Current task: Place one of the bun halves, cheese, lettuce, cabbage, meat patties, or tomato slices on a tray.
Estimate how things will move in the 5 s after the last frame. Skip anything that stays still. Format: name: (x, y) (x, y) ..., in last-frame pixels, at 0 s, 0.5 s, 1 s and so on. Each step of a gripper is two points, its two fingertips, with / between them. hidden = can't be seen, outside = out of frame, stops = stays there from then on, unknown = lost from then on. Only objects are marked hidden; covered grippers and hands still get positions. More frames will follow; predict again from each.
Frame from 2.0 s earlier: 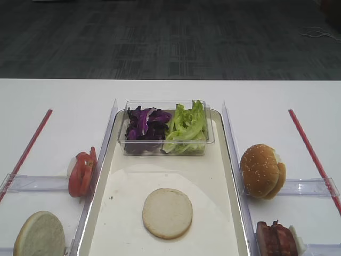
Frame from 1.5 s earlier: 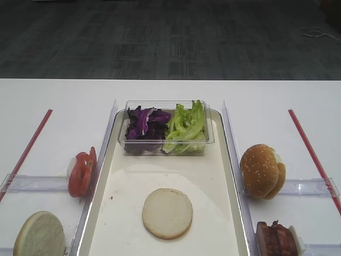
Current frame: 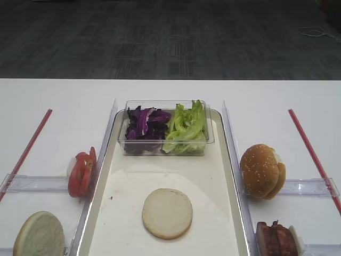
robot's left gripper: outside outside outside outside outside outside/(1, 150) outside/(19, 133) (6, 129)/(31, 129) (42, 129)/(66, 129) (74, 138)/(96, 138) (88, 153)/(108, 152)

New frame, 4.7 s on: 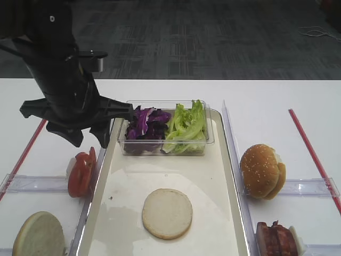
red tomato slice: (87, 171) (87, 171) (87, 171) (87, 171) (87, 171) (86, 172) (84, 172) (83, 172) (82, 167) (81, 160) (75, 152)
robot's left gripper: (84, 143)/(106, 144) (88, 157)/(107, 156) (85, 163)/(104, 163) (88, 163)/(104, 163) (87, 162)/(103, 162) (86, 166)/(99, 167) (86, 167)/(95, 167) (88, 167)/(92, 167) (87, 164)/(91, 164) (82, 154)/(85, 154) (75, 146)/(79, 146)

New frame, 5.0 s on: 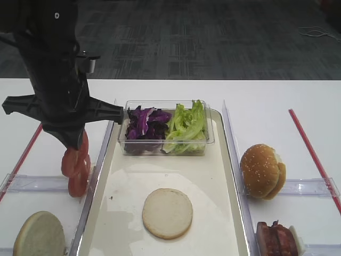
red tomato slice: (75, 152) (70, 159) (72, 180) (85, 194) (112, 187) (144, 179) (161, 182) (168, 190) (174, 199) (176, 203) (175, 203)
robot's left gripper: (75, 146)/(79, 146) (69, 153)/(73, 153) (68, 172)/(72, 172) (81, 191)/(85, 190) (106, 180)/(109, 179) (142, 176)/(144, 175) (163, 183)/(165, 182) (167, 192)/(170, 191) (173, 198)/(175, 197) (174, 198)/(176, 197) (171, 200)/(173, 199)

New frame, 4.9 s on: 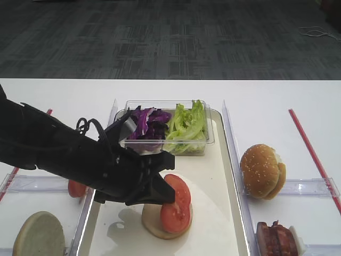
red tomato slice: (175, 203) (173, 203) (170, 206) (168, 208) (167, 210) (166, 211) stops
robot's left gripper: (172, 199)/(175, 198) (170, 200)/(172, 199) (168, 201)/(175, 198) (164, 204)/(180, 196) (162, 207)/(180, 200) (157, 205)/(174, 198) (149, 208)/(166, 202) (138, 210)/(156, 205) (110, 198)/(130, 198) (69, 172)/(90, 177) (59, 166)/(80, 171)

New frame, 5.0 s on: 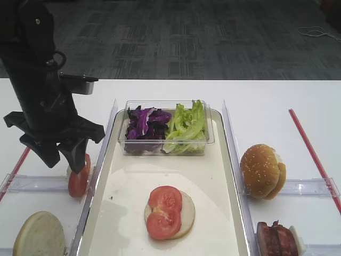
robot's left gripper: (57, 165)/(78, 169) (17, 156)/(39, 158) outside/(12, 154) outside/(0, 124) outside outside outside outside outside outside outside

